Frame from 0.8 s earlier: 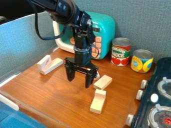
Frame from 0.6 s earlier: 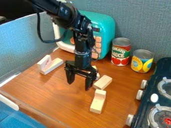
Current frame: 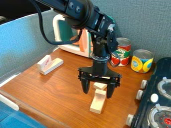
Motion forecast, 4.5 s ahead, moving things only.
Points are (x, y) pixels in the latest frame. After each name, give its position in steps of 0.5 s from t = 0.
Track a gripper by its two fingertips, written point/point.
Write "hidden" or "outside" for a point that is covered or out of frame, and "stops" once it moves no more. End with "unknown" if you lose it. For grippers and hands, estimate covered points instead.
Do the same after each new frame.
L-shaped wooden block: (98, 102) (98, 102) (98, 102) (95, 95) (82, 88) (75, 89) (69, 92) (61, 92) (61, 92) (63, 94)
black robot gripper: (86, 93)/(108, 98) (90, 98)/(108, 102) (92, 98)/(107, 101) (90, 90)/(104, 93) (77, 84)/(92, 87) (71, 86)/(85, 89) (66, 88)/(79, 92) (58, 87)/(71, 91) (58, 88)/(71, 91) (57, 88)/(74, 91)

